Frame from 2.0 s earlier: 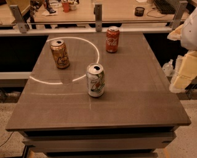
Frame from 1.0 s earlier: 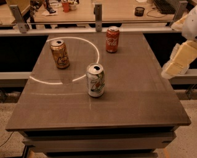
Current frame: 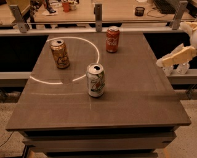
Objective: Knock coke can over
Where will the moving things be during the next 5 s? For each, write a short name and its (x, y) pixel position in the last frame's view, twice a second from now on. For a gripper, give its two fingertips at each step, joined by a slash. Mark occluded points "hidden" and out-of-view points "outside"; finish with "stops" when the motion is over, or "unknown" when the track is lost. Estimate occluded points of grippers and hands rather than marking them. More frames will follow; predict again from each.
robot gripper: (158, 63)/(181, 24) (152, 62)/(176, 26) (146, 62)/(167, 31) (143, 62)/(164, 33) (141, 62)/(162, 34) (134, 58)/(159, 34) (127, 54)/(155, 33) (122, 51)/(148, 34) (118, 50)/(141, 33) (112, 49)/(133, 33) (107, 48)/(127, 32)

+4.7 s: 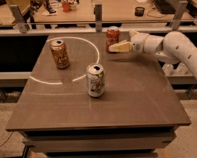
red Coca-Cola can: (112, 39) (112, 39) (114, 38) (116, 35) (118, 33) (123, 26) (129, 20) (132, 23) (135, 28) (138, 33) (139, 42)
robot gripper: (110, 48)/(131, 32) (106, 48)/(125, 32) (106, 45)/(122, 31) (108, 41)/(120, 30) (110, 37)/(119, 28) (116, 32)/(123, 23) (121, 28)/(127, 18) (126, 32)/(130, 22) (133, 38)/(133, 27) (139, 44)/(136, 33) (140, 53)/(135, 41)

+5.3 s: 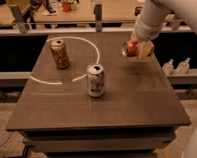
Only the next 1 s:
red Coca-Cola can: (138, 49) (135, 56) (132, 62)
robot gripper: (140, 59)/(134, 47) (137, 66)/(131, 53) (134, 71)/(128, 58)

